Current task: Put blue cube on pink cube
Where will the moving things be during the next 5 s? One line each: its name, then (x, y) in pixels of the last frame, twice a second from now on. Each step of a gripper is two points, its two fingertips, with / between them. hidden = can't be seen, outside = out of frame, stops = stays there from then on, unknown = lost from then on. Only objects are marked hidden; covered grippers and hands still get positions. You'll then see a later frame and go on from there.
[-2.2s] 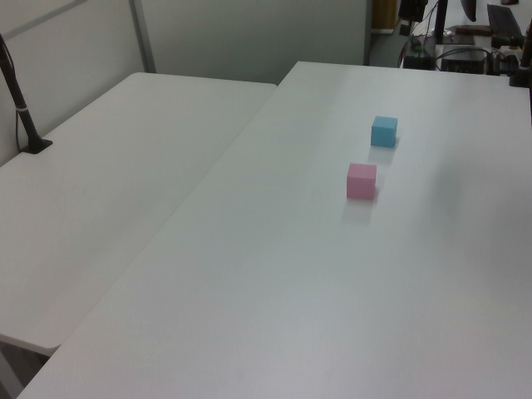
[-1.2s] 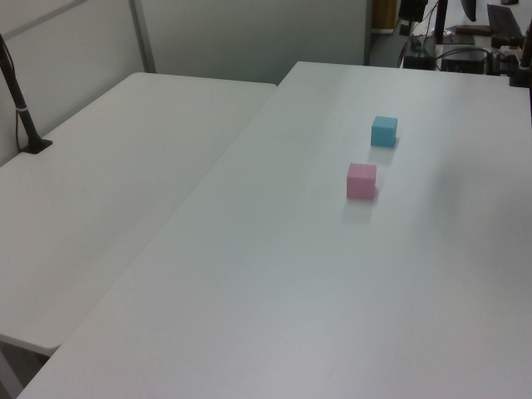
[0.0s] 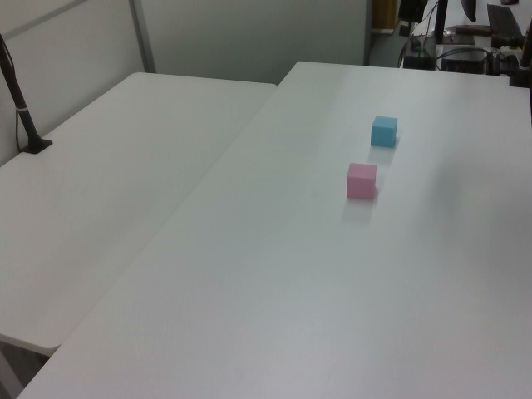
gripper: (417, 24)/(404, 37) (415, 22)/(403, 36) (417, 27)/(406, 40) (415, 30)/(405, 44) (420, 32)/(409, 45) (424, 34)/(416, 47) (415, 60)/(408, 74) (397, 90)/(389, 103) (390, 103)/(382, 118) (388, 113)/(380, 128) (391, 122)/(384, 136)

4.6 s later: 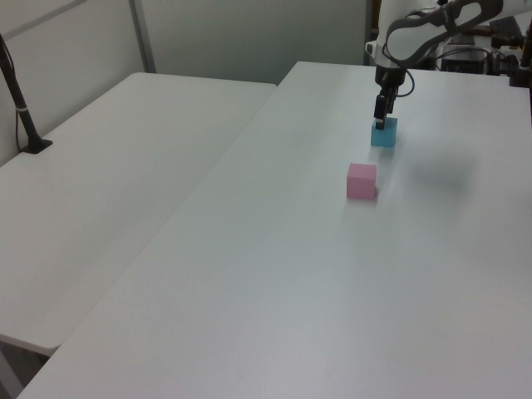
blue cube: (384, 131) (384, 131) (384, 127) (391, 103) (399, 76) (393, 80) (384, 93) (370, 124) (364, 146) (363, 158) (362, 162)
gripper: (389, 115)/(381, 130) (390, 122)/(384, 136) (390, 122)/(384, 132) (397, 94)/(391, 104) (405, 69)/(400, 78) (399, 73)/(395, 82) (389, 87)/(384, 96) (374, 118)/(369, 128) (372, 141)/(367, 152) (367, 149)/(362, 161) (369, 145)/(361, 161)

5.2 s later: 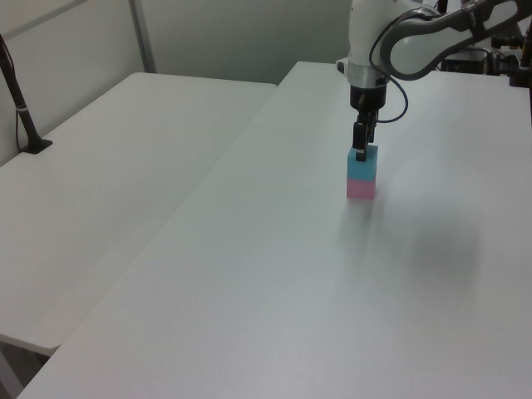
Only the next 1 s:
gripper: (369, 144)/(361, 161) (387, 93)/(371, 109) (417, 43)/(399, 57)

